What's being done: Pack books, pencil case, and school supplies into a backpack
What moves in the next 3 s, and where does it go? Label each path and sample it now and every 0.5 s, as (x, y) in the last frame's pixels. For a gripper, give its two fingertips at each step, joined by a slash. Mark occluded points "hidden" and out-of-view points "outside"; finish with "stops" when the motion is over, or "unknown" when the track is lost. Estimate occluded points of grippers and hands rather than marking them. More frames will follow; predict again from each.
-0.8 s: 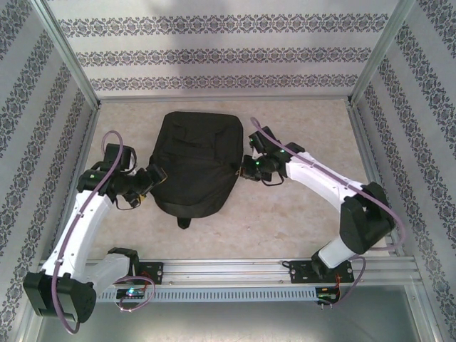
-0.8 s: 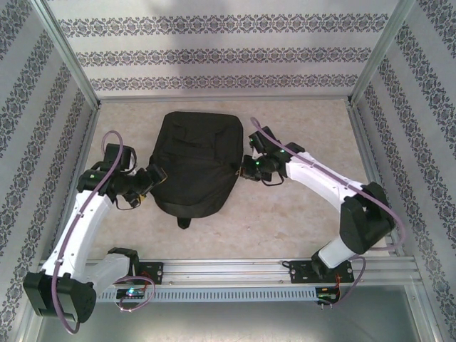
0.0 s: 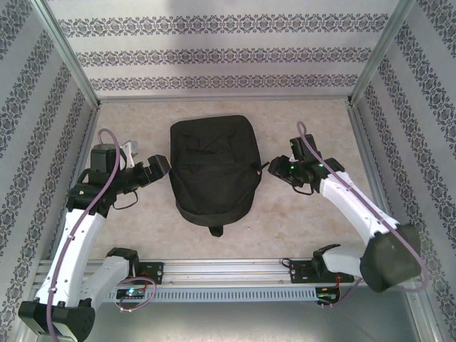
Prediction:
left gripper: (170, 165)/(170, 168) (159, 161)/(130, 153) (154, 168)/(116, 177) (162, 158)/(126, 161) stops
right gripper: (269, 170)/(272, 162) (287, 157)/(323, 152) (308, 167)/(348, 175) (302, 162)/(342, 171) (299, 159)/(339, 166) (296, 156)/(335, 160) (292, 152)/(332, 154)

